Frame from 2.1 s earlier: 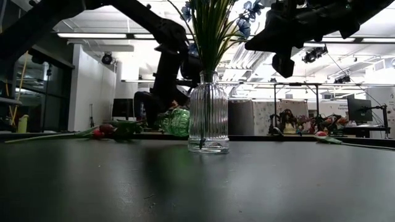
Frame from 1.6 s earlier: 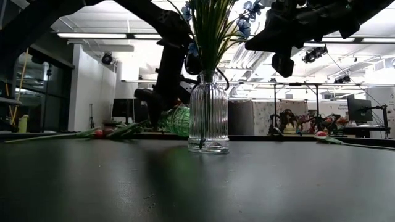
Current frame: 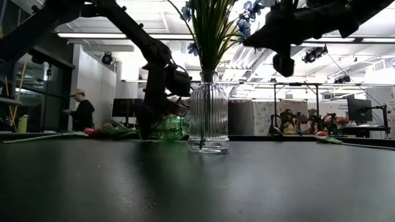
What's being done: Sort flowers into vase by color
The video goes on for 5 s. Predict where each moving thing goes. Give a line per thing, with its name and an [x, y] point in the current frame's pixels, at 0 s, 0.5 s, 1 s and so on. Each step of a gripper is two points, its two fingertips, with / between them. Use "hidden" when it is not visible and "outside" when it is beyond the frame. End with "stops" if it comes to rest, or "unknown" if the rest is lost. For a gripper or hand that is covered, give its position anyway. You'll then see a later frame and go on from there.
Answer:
left gripper: [144, 140]/[151, 136] [144, 140]/[151, 136] [145, 139]/[151, 136] [151, 131]/[158, 128] [141, 117]/[146, 117] [127, 121]/[136, 120] [126, 133]/[142, 131] [127, 138]/[141, 134] [130, 140]/[141, 136] [135, 142]/[140, 137] [136, 142]/[140, 138]
right gripper: [242, 44]/[243, 41] [235, 23]/[236, 21] [236, 21]/[237, 18] [236, 21]/[237, 18] [236, 22]/[237, 19] [237, 23]/[238, 21] [237, 26]/[238, 24] [234, 17]/[236, 15] [228, 1]/[231, 0] outside [186, 76]/[193, 76]

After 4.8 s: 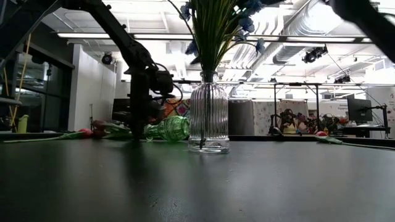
green glass vase: [169, 129] [169, 129] [170, 129] [171, 130] [173, 130] [177, 129] [201, 125] [212, 127] stops
bunch of red tulips: [122, 130] [122, 131] [123, 131] [124, 131] [125, 131] [130, 130] [142, 120] [141, 117] [146, 127] [147, 129] [149, 126]
left gripper: [136, 142]/[139, 138] [137, 142]/[141, 138] [139, 142]/[143, 138] [142, 141]/[145, 138] [144, 141]/[147, 138] [149, 137]/[152, 134] [163, 126]/[167, 124] [164, 123]/[168, 121] [169, 131]/[173, 129] [172, 133]/[176, 130] [173, 133]/[177, 130]
right gripper: [190, 64]/[196, 63] [179, 93]/[187, 95] [173, 114]/[182, 116] [174, 122]/[182, 122] [174, 128]/[183, 128] [177, 125]/[184, 125] [175, 110]/[184, 111] [183, 109]/[193, 111] [202, 115]/[211, 116] stops

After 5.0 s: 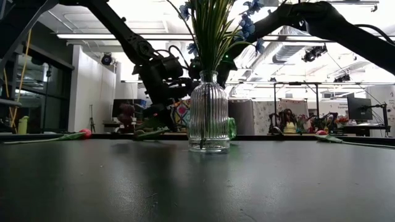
green glass vase: [214, 128] [216, 128] [218, 128] [221, 128] [224, 128] [226, 128] [228, 128] [230, 128] [232, 128] [235, 128] [238, 123]
bunch of red tulips: [149, 126] [149, 125] [149, 125] [151, 124] [153, 124] [154, 123] [155, 126] [156, 128] [157, 130] [157, 130] [158, 126]
left gripper: [173, 133]/[177, 130] [175, 131]/[178, 129] [176, 130]/[180, 128] [178, 129]/[181, 127] [180, 129]/[183, 126] [181, 128]/[185, 126] [183, 132]/[187, 129] [185, 136]/[188, 133] [186, 139]/[189, 136] [186, 139]/[189, 136] [186, 132]/[190, 129]
right gripper: [202, 113]/[211, 114] [204, 112]/[214, 113] [207, 111]/[216, 112] [206, 115]/[216, 115] [206, 118]/[216, 119] [206, 122]/[216, 123] [207, 123]/[218, 124] [209, 124]/[220, 125] [211, 127]/[222, 127] [215, 134]/[224, 132] [219, 130]/[224, 126]

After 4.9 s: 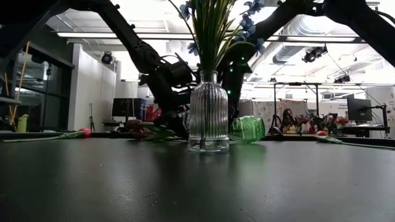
green glass vase: [241, 129] [225, 102] [202, 77] [193, 78] [192, 81] [192, 84] [193, 84] [197, 84] [202, 85] [201, 87] [176, 100]
bunch of red tulips: [157, 130] [161, 108] [156, 72] [153, 57] [153, 53] [146, 57] [133, 66] [141, 69] [151, 66] [174, 58] [162, 66]
left gripper: [186, 139]/[189, 136] [187, 107]/[192, 104] [177, 76]/[182, 73] [172, 68]/[177, 65] [172, 67]/[177, 64] [172, 67]/[180, 63] [171, 67]/[181, 63] [176, 56]/[183, 51] [166, 36]/[170, 32] [153, 12]/[156, 6] [148, 20]/[153, 13]
right gripper: [222, 136]/[227, 133] [207, 103]/[213, 100] [186, 72]/[192, 67] [174, 68]/[182, 61] [170, 70]/[179, 63] [168, 72]/[178, 65] [169, 74]/[179, 66] [172, 75]/[182, 67] [180, 73]/[187, 67] [186, 65]/[194, 63] [162, 77]/[171, 76]

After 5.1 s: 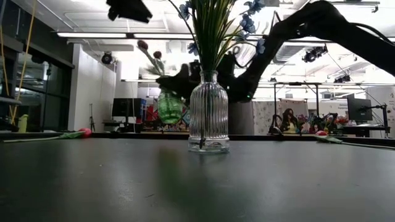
green glass vase: [170, 103] [161, 109] [152, 115] [147, 119] stops
bunch of red tulips: [158, 68] [151, 72] [144, 77] [141, 76] [144, 68] stops
left gripper: [147, 23]/[152, 16] [141, 28]/[145, 23] [134, 33]/[138, 31] [130, 36]/[133, 35] [130, 35]/[134, 33] [126, 33]/[130, 30] [101, 51]/[110, 48] [77, 69]/[90, 66] [59, 96]/[72, 90] [72, 117]/[81, 114] [69, 126]/[84, 128]
right gripper: [156, 81]/[165, 79] [147, 88]/[156, 86] [139, 95]/[148, 92] [134, 99]/[143, 97] [132, 102]/[148, 102] [137, 97]/[157, 100] [156, 89]/[171, 94] [176, 81]/[185, 88] [192, 74]/[196, 83] stops

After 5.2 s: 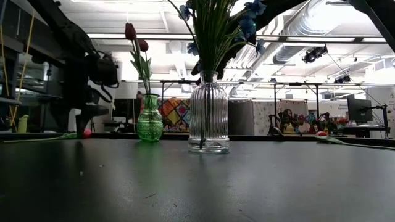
single pink-red tulip: [56, 136] [56, 136] [58, 136] [60, 136] [62, 136] [67, 133] [81, 104] [75, 41] hidden hidden hidden
left gripper: [64, 134]/[80, 136] [65, 136]/[67, 133] [64, 136]/[70, 136] [64, 137]/[73, 138] [64, 137]/[76, 140] [70, 133]/[79, 135] [86, 105]/[89, 104] [85, 49]/[89, 47] outside outside outside
right gripper: [191, 73]/[196, 84] [191, 73]/[196, 84] [193, 75]/[205, 83] [195, 76]/[214, 82] [196, 77]/[221, 81] [196, 77]/[221, 81] [196, 77]/[221, 81] [197, 76]/[221, 81] [192, 68]/[214, 76] [169, 49]/[188, 57] outside

